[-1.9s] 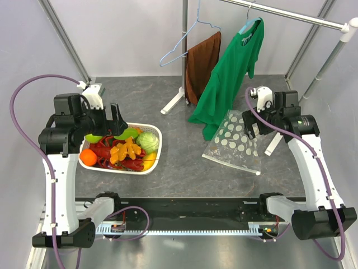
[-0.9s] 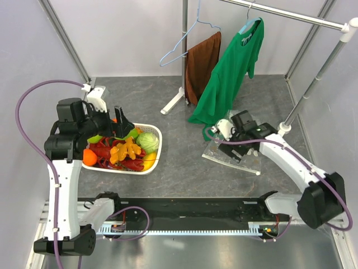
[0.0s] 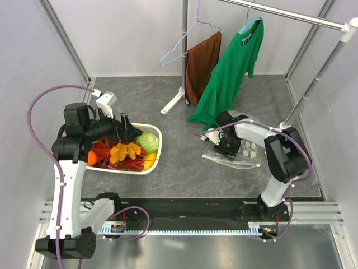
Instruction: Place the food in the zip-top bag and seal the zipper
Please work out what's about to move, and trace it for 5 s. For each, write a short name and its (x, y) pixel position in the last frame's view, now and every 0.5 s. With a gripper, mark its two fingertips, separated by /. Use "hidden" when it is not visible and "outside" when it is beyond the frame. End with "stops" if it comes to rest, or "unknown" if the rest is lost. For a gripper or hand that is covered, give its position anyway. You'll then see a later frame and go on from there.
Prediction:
clear zip-top bag with white dots: (235, 142) (226, 143) (220, 144) (216, 144) (214, 144) (208, 145) (203, 143) (206, 139) (206, 139) (209, 145) (207, 153)
robot's left gripper: (126, 126)/(141, 131) (133, 135)/(145, 143) (149, 141)/(158, 148) (181, 151)/(190, 157) (192, 144)/(201, 150) (199, 146)/(199, 146) (194, 143)/(194, 143) (202, 137)/(202, 137) (205, 138)/(205, 138) (186, 141)/(186, 141) (180, 149)/(186, 152)
robot's right gripper: (231, 160)/(233, 154) (224, 156)/(224, 156) (212, 144)/(212, 144) (212, 142)/(212, 142) (210, 146)/(210, 146) (206, 146)/(209, 147) (211, 135)/(215, 135) (201, 141)/(208, 140) (207, 139)/(209, 139) (226, 141)/(226, 141) (222, 149)/(222, 149)

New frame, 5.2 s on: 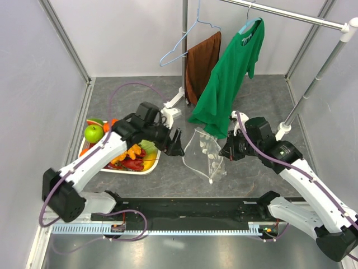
green apple: (93, 133) hidden hidden (93, 133) (93, 133) (93, 133) (93, 133) (92, 134) (121, 120) (192, 141) (199, 152)
robot's left gripper: (174, 146)/(184, 154) (120, 133)/(138, 147) (89, 133)/(110, 135) (78, 133)/(95, 132) (81, 132)/(96, 132) (85, 131)/(101, 133) (85, 132)/(101, 134) (85, 133)/(100, 135) (110, 118)/(124, 125) (193, 136)/(197, 152) (193, 137)/(200, 155)
robot's right gripper: (220, 153)/(220, 153) (218, 151)/(218, 151) (217, 151)/(217, 151) (217, 151)/(217, 151) (216, 151)/(216, 151) (216, 151)/(216, 151) (216, 151)/(216, 151) (216, 151)/(216, 151) (216, 151)/(216, 151) (214, 151)/(214, 151) (210, 155)/(210, 155)

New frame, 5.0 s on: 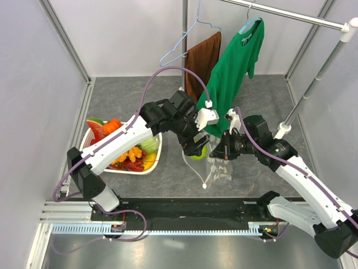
green apple: (197, 150) (220, 169) stops
orange-yellow ginger root: (126, 152) (126, 152) (126, 152) (126, 152) (126, 152) (126, 152) (126, 152) (127, 151) (127, 149) (131, 138) (177, 154)
robot's left gripper: (195, 137)/(201, 154) (147, 129)/(157, 146) (116, 137)/(126, 157) (121, 137)/(131, 155) (113, 139)/(125, 155) (105, 151)/(117, 165) (107, 155)/(118, 167) (111, 157)/(118, 165) (110, 158)/(114, 162) (112, 144)/(116, 149) (157, 142)/(157, 149)

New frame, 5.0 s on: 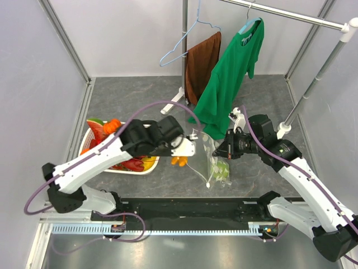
clear zip-top bag with white dots: (208, 160) (208, 160) (208, 159) (208, 159) (205, 159) (204, 158) (202, 158) (202, 158) (201, 158) stops
green apple: (220, 170) (220, 170) (221, 170) (222, 171) (210, 168) (207, 167) stops
orange-yellow ginger root: (176, 154) (199, 155) (203, 158) (206, 161) (200, 155) stops
green star fruit: hidden (126, 133) (126, 133) (126, 133) (126, 133) (126, 133) (126, 133) (137, 134) (163, 137) (189, 139) (193, 160)
robot's left gripper: (157, 142)/(157, 149) (181, 138)/(180, 145) (189, 131)/(188, 145) (176, 119)/(183, 138) (114, 133)/(132, 146) (122, 123)/(132, 140) (126, 125)/(133, 141) (127, 128)/(131, 138) (124, 112)/(129, 121) (185, 132)/(186, 143) (204, 141)/(206, 160)

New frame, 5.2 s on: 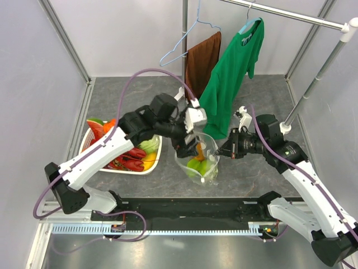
clear zip-top bag with white dots: (199, 159) (201, 157) (201, 158) (201, 158) (200, 158) (200, 158) (200, 159) (199, 161) (203, 166) (221, 172) (219, 170)
green apple: (208, 168) (208, 167) (208, 167) (208, 167) (208, 167) (208, 167) (208, 167) (208, 167) (216, 168) (238, 172) (235, 174)
orange-yellow ginger root: (199, 153) (199, 152) (198, 153) (198, 153) (198, 153) (198, 153) (198, 153) hidden (203, 157) (217, 159) (218, 157)
green star fruit: (194, 167) (197, 171) (197, 171) (197, 171) (197, 171) (197, 171) (197, 171) (196, 172) (203, 176) (225, 180) (221, 180)
pale green cabbage: (147, 142) (147, 142) (147, 142) (147, 142) (147, 142) (147, 134) (173, 134) (198, 151) (194, 165) (211, 171) (209, 167)
robot's left gripper: (193, 134)/(198, 153) (139, 125)/(153, 140) (141, 132)/(152, 145) (142, 135)/(153, 148) (144, 137)/(153, 147) (144, 128)/(152, 138) (173, 119)/(178, 133) (196, 139)/(199, 154) (178, 125)/(184, 144) (156, 152)/(163, 168) (179, 164)/(188, 173)

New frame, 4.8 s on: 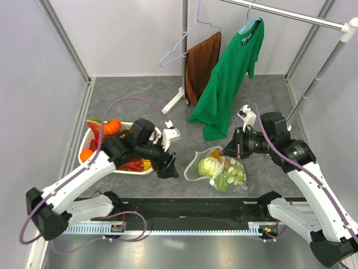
clear zip-top bag with white dots: (219, 170) (218, 170) (214, 169) (208, 168) (202, 167) stops
green apple: (235, 174) (235, 173) (228, 174) (217, 177) (207, 180) stops
orange-yellow ginger root: (218, 157) (218, 157) (213, 157) (203, 157) (193, 157) (190, 157) (191, 157) (191, 157) (191, 157) (191, 157) hidden
green star fruit: (222, 180) (220, 180) (215, 179) (205, 181) (195, 182) stops
pale green cabbage: (209, 168) (208, 166) (207, 166) (204, 164) (200, 163) stops
small orange pumpkin: (112, 127) (112, 127) (112, 127) (112, 127) (112, 127) (112, 127) (112, 127) (111, 124) (119, 118) (181, 126) (207, 161)
robot's left gripper: (172, 162)/(179, 175) (182, 172)/(189, 176) (192, 168)/(192, 168) (179, 162)/(179, 162) (130, 126)/(147, 134) (98, 120)/(116, 123) (106, 119)/(122, 127) (108, 122)/(122, 131) (111, 113)/(122, 120) (182, 119)/(186, 135) (197, 158)/(197, 176)

